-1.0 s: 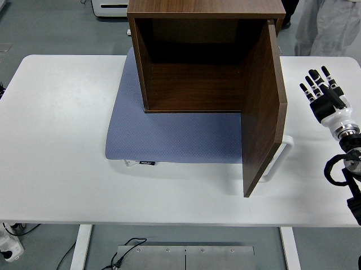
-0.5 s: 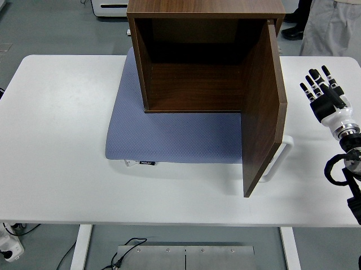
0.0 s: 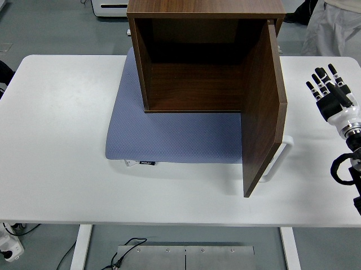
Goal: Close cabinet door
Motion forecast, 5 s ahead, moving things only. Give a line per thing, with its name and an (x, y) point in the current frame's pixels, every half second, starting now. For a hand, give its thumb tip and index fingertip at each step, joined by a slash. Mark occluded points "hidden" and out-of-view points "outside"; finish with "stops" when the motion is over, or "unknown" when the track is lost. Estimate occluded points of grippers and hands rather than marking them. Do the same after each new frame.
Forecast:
wooden cabinet door with white handle: (263, 107) (263, 107) (263, 107) (263, 107) (263, 107) (263, 107) (263, 107) (262, 107) (237, 101) (217, 90) (209, 81)
black and white robot hand: (317, 69)/(330, 65) (327, 67)/(341, 62) (337, 76)/(348, 68) (351, 99)/(355, 88) (355, 119)/(359, 98) (337, 137)/(341, 102) (309, 154)/(306, 109) (280, 157)/(281, 112) (254, 156)/(246, 104) (225, 149)/(217, 98) (210, 130)/(204, 81)

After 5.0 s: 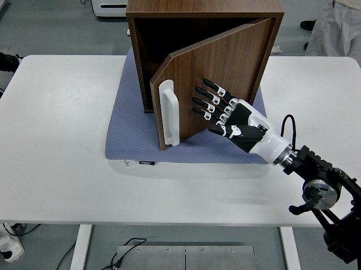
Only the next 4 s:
wooden cabinet door with white handle: (209, 81) (205, 72) (204, 67) (203, 63) stops
black and white robot hand: (209, 129)/(204, 80) (192, 109)/(190, 66) (182, 94)/(181, 58) (188, 79)/(189, 52) (200, 89)/(200, 56) (247, 99)/(247, 59) (301, 96)/(306, 61) (312, 87)/(323, 67) (305, 75)/(317, 64)

